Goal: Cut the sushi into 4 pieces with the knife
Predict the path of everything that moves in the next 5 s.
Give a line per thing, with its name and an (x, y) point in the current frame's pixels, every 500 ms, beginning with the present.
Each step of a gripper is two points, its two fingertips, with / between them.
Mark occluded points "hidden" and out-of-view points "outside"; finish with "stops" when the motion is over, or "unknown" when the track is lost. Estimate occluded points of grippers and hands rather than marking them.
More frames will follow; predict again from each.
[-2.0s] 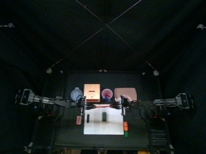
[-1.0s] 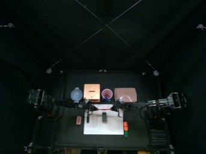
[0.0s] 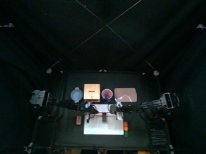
toy sushi piece: (104, 114) (104, 115) (104, 115) (104, 115) (104, 115) (104, 115) (104, 115) (104, 111) stops
robot's left gripper: (99, 114)/(98, 115) (99, 115)/(99, 116) (99, 116)/(99, 117) (99, 116)/(98, 117) (99, 117)/(98, 118) (99, 118)/(99, 119) (100, 116)/(100, 117) (100, 112)/(100, 113) (100, 113)/(100, 114) (99, 118)/(99, 119) (99, 119)/(99, 120)

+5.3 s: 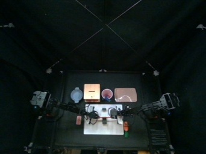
red knife: (104, 118) (104, 119) (104, 119) (105, 119) (104, 117) (104, 115) (104, 117) (104, 120) (104, 121) stops
toy sushi piece: (104, 118) (104, 118) (104, 118) (105, 118) (104, 116) (104, 113) stops
robot's left gripper: (99, 119)/(99, 120) (99, 121)/(98, 122) (100, 122)/(99, 123) (100, 121)/(100, 122) (100, 117)/(100, 118) (100, 116)/(100, 117) (99, 121)/(98, 122) (99, 123)/(98, 124) (99, 123)/(98, 124) (99, 125)/(98, 126) (99, 125)/(98, 126)
robot's right gripper: (110, 117)/(110, 116) (110, 118)/(110, 117) (111, 118)/(111, 118) (111, 119)/(110, 118) (109, 115)/(109, 115) (110, 114)/(110, 113) (110, 118)/(110, 118) (110, 120)/(110, 119) stops

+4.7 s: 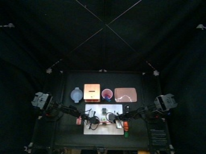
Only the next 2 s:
robot's left gripper: (99, 125)/(99, 126) (99, 125)/(98, 126) (99, 125)/(98, 126) (99, 121)/(98, 121) (100, 119)/(98, 124)

